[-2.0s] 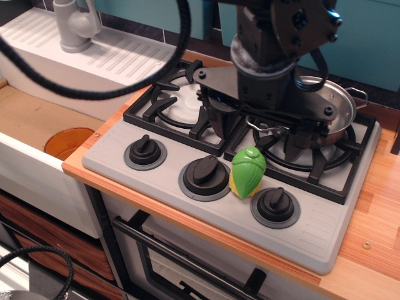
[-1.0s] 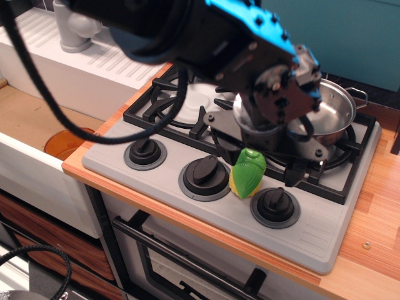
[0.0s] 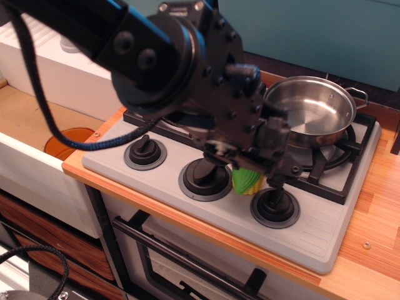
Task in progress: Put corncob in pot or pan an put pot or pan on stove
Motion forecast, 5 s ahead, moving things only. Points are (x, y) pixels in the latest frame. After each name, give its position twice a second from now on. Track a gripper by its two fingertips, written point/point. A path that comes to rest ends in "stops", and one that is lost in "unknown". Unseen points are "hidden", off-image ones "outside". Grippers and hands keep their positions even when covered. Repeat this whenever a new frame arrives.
green and yellow toy corncob: (249, 169) (254, 156) (260, 142) (305, 116) (332, 111) (324, 104) (324, 103) (317, 114) stops
black robot gripper: (218, 167)/(274, 187) (224, 152)/(280, 172) (230, 137)/(286, 156) (276, 113)/(331, 130) (306, 109)/(354, 123) (301, 102)/(345, 114) (302, 101)/(344, 114) (303, 104)/(359, 121) (309, 104)/(370, 124) (305, 95)/(362, 115) (295, 83)/(348, 104)

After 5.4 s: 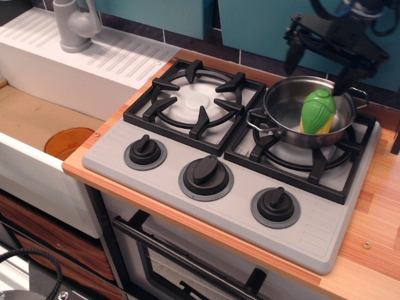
green and yellow toy corncob: (318, 113) (319, 114) (324, 118) (328, 122) (333, 123) (342, 123) (349, 122) (326, 114) (286, 83) (257, 77) (228, 71)
silver metal pot: (309, 112) (309, 112) (310, 113) (314, 117) (320, 117) (329, 115) (335, 114) (305, 104) (262, 77) (235, 74) (208, 70)
black robot gripper: (288, 73)/(336, 94) (261, 74)/(309, 97) (245, 92)/(294, 112) (245, 103)/(291, 121) (258, 108)/(290, 121) (273, 113)/(292, 120) (281, 112)/(298, 116) (261, 84)/(275, 88) (221, 55)/(233, 60) (195, 59)/(206, 65) (169, 63)/(179, 69)

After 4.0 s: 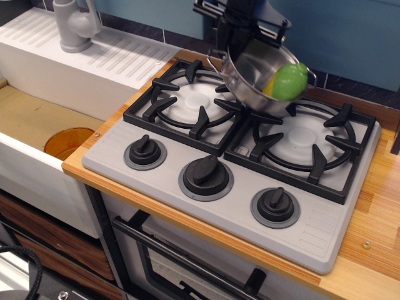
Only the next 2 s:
green and yellow toy corncob: (286, 83) (257, 77) (228, 71) (208, 66) (216, 68)
silver metal pot: (262, 77) (235, 74) (208, 70) (190, 68) (198, 71)
black robot gripper: (221, 55)/(233, 60) (195, 59)/(206, 65) (169, 63)/(179, 69) (150, 63)/(164, 71) (153, 53)/(181, 65)

